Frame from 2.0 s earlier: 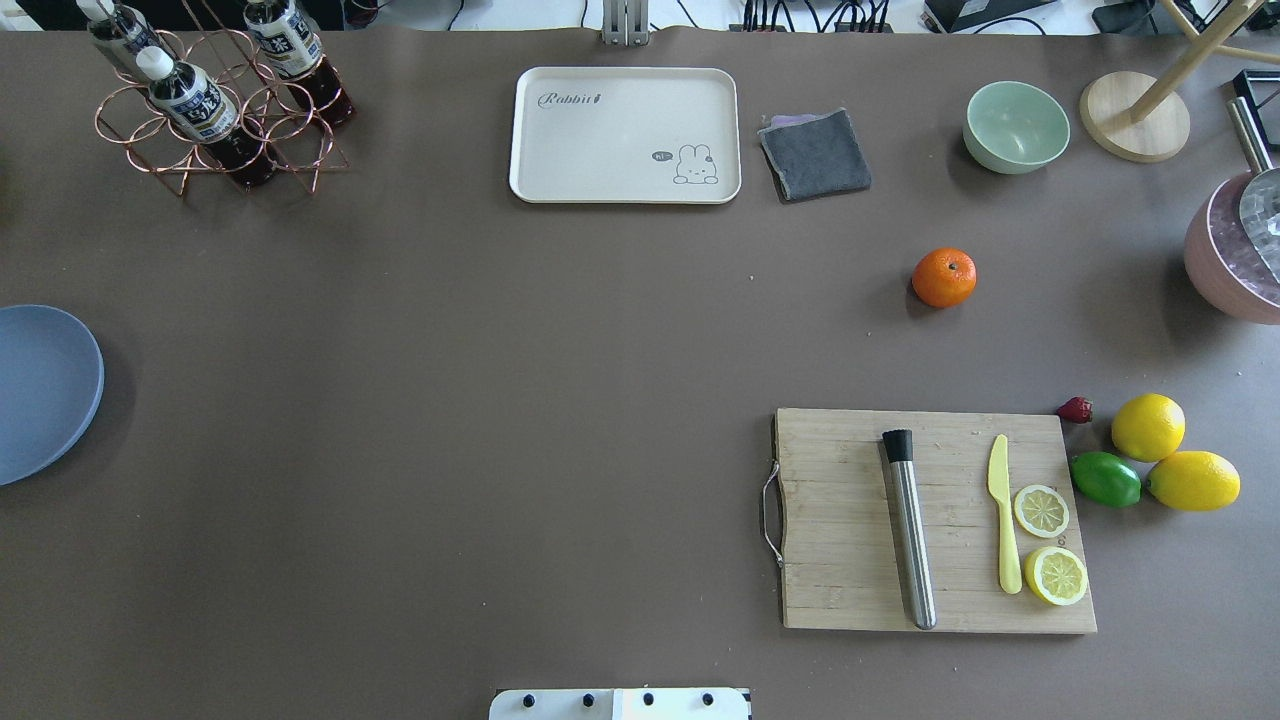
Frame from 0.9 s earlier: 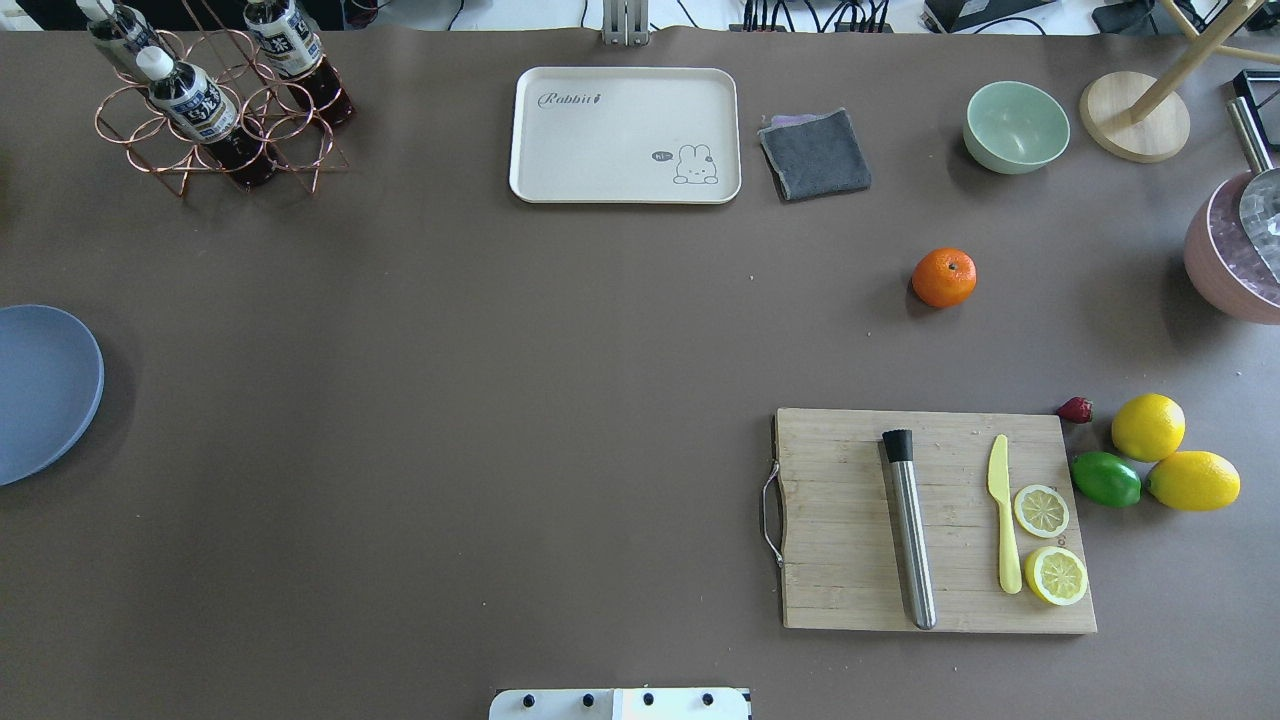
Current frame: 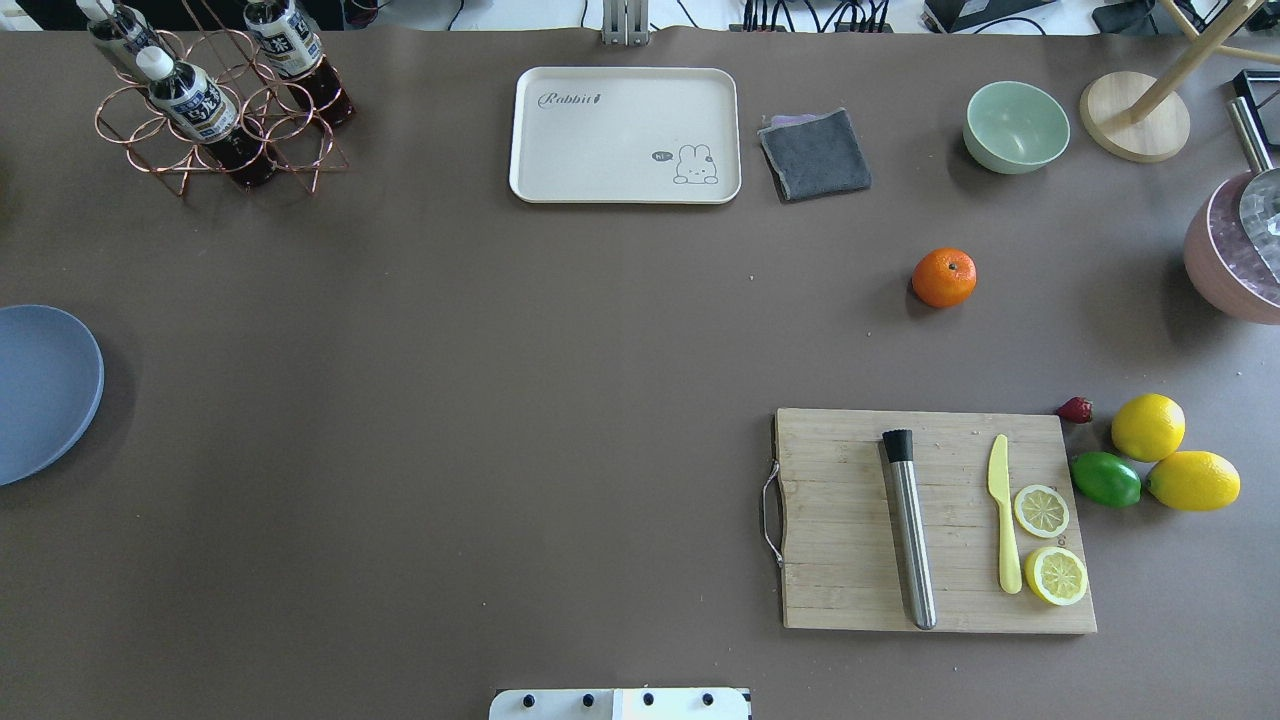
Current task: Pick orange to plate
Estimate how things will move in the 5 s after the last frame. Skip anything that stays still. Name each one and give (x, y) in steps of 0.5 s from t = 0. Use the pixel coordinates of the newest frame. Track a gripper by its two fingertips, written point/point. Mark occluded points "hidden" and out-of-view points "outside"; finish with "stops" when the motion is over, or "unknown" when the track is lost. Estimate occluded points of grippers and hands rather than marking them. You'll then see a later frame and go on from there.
blue plate: (6, 396) (6, 396) (6, 396) (6, 396) (6, 396) (6, 396) (6, 396) (18, 393) (83, 342) (197, 270) (468, 298)
robot's left gripper: outside outside outside outside outside outside outside outside outside (103, 282)/(105, 282) (366, 321)/(367, 321)

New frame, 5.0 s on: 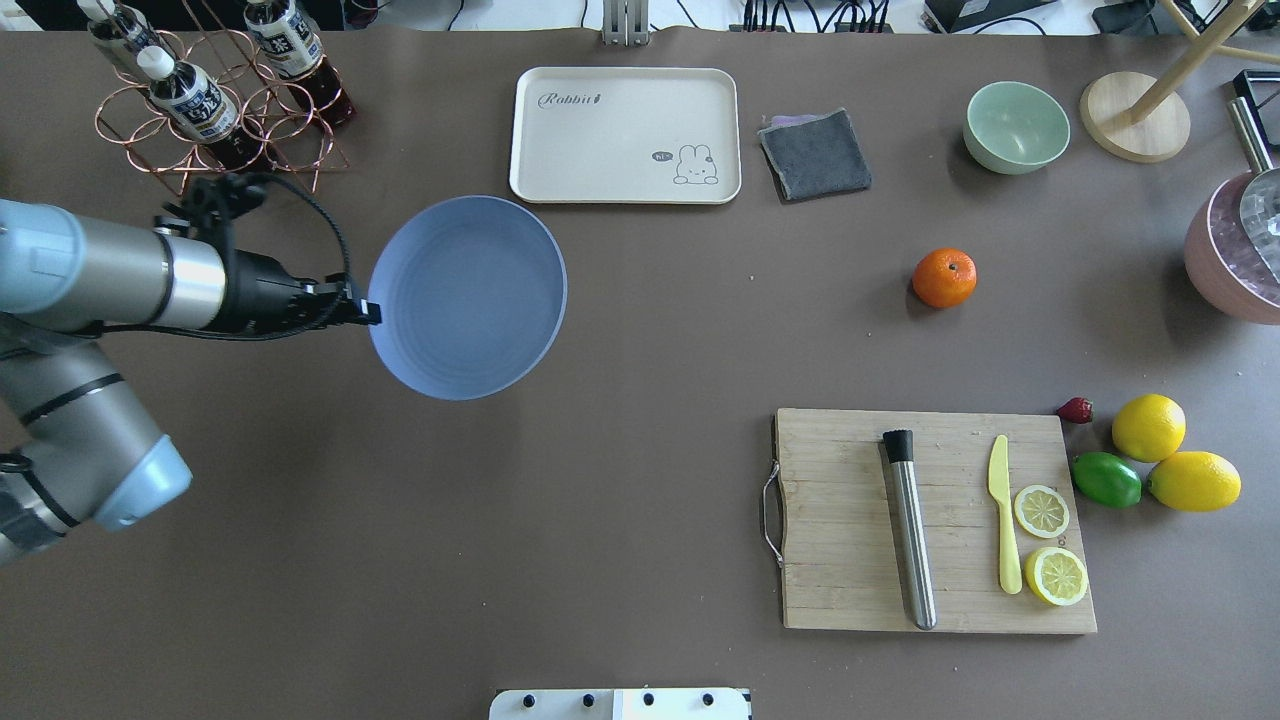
blue plate: (468, 298) (606, 337) (630, 336) stops
orange: (944, 276) (944, 276) (944, 276) (944, 276) (944, 276) (944, 276) (944, 276) (940, 277) (935, 277) (908, 270) (752, 281)
robot's left gripper: (366, 321)/(367, 321) (525, 366)/(527, 365) (532, 355)/(546, 352) (403, 317)/(465, 298) (123, 253)/(186, 249) outside outside stops
robot's right gripper: outside outside outside outside (1014, 215)/(1092, 217) (907, 226)/(983, 231) (903, 244)/(972, 247) (904, 258)/(971, 259) (901, 272)/(967, 272) (874, 264)/(931, 267) (714, 271)/(773, 286)

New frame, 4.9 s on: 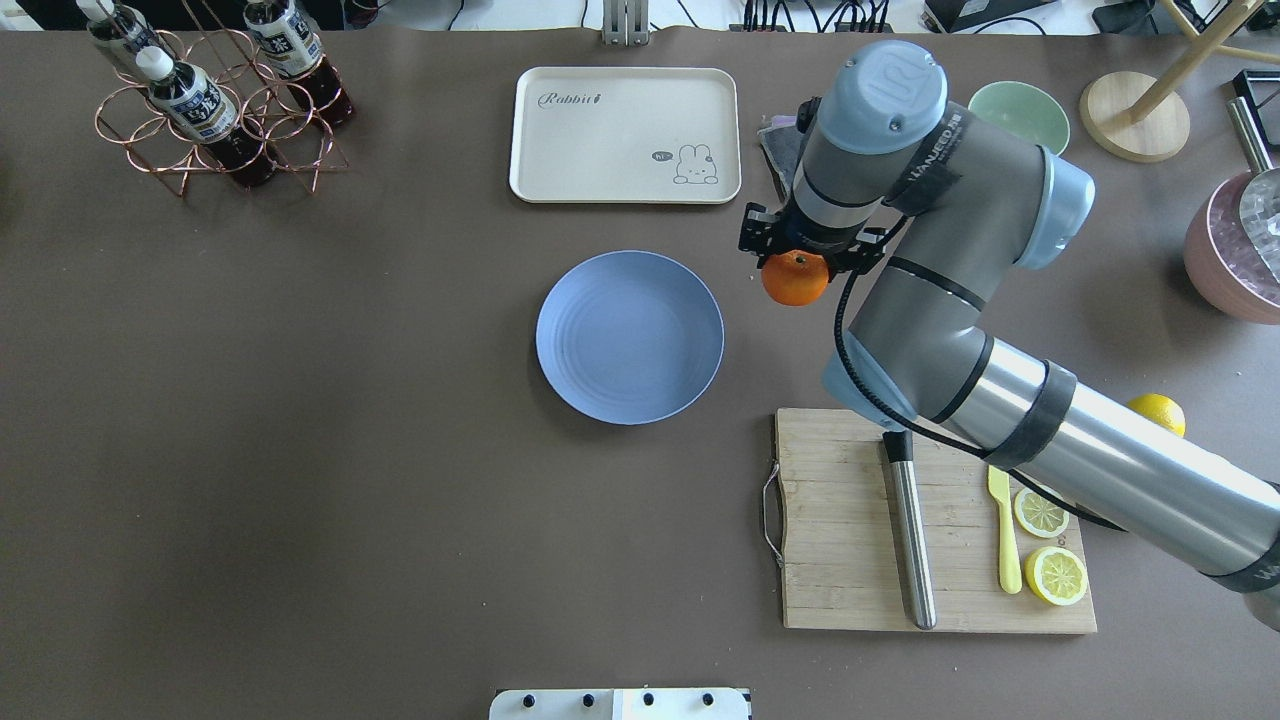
orange: (796, 274) (659, 300) (624, 332) stops
robot's right gripper: (763, 264)/(822, 276) (630, 285)/(685, 305) (601, 316)/(654, 337) (601, 327)/(656, 346) (631, 257)/(702, 278) (828, 213)/(909, 220) (1129, 227)/(1216, 216) outside outside stops

